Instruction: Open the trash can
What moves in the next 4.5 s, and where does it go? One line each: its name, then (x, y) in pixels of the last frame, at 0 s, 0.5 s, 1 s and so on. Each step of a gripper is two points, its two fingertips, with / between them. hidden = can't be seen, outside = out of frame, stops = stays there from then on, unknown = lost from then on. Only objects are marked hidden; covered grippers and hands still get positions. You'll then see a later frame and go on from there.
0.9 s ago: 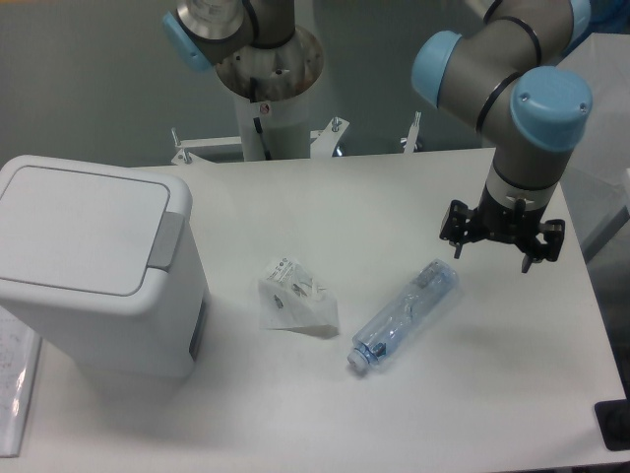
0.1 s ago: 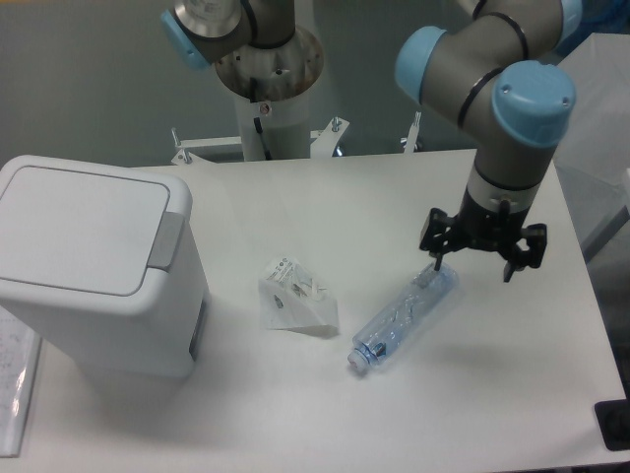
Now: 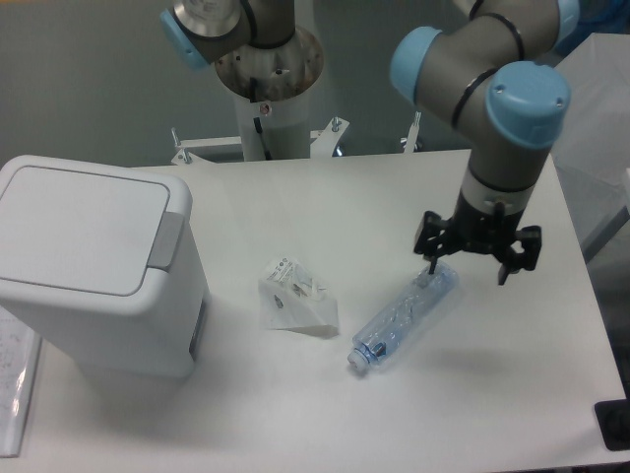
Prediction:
white trash can lid: (79, 230) (79, 230) (79, 230) (79, 230) (79, 230) (79, 230) (79, 230) (42, 201) (11, 188) (10, 197)
gripper: (490, 298)/(427, 288) (439, 323)/(373, 320) (392, 322)/(323, 321) (296, 293)/(221, 280) (258, 290)/(185, 274) (237, 288)/(164, 271) (237, 290)/(165, 272) (238, 292)/(167, 275) (239, 292)/(167, 274) (311, 300)/(236, 293)

